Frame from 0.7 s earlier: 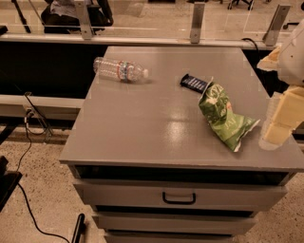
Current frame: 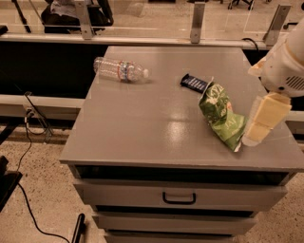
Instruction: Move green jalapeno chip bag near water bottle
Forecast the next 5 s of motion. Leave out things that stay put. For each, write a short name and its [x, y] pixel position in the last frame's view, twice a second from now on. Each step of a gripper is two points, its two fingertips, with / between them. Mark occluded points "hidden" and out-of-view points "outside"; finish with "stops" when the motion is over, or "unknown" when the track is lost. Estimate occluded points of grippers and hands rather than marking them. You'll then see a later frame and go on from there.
green jalapeno chip bag: [224, 116] [224, 116] [221, 115] [218, 115] [218, 118] [207, 100] [184, 88] [164, 83] [157, 87] [152, 89] [151, 90]
robot gripper with yellow fingers: [248, 142]/[249, 71] [231, 140]/[239, 87] [221, 134]/[229, 99] [219, 128]/[223, 109] [225, 125]/[228, 114] [214, 106]/[217, 96] [191, 93]/[194, 84] [170, 89]/[173, 80] [163, 92]/[165, 83] [157, 98]/[161, 81] [152, 109]/[162, 72]

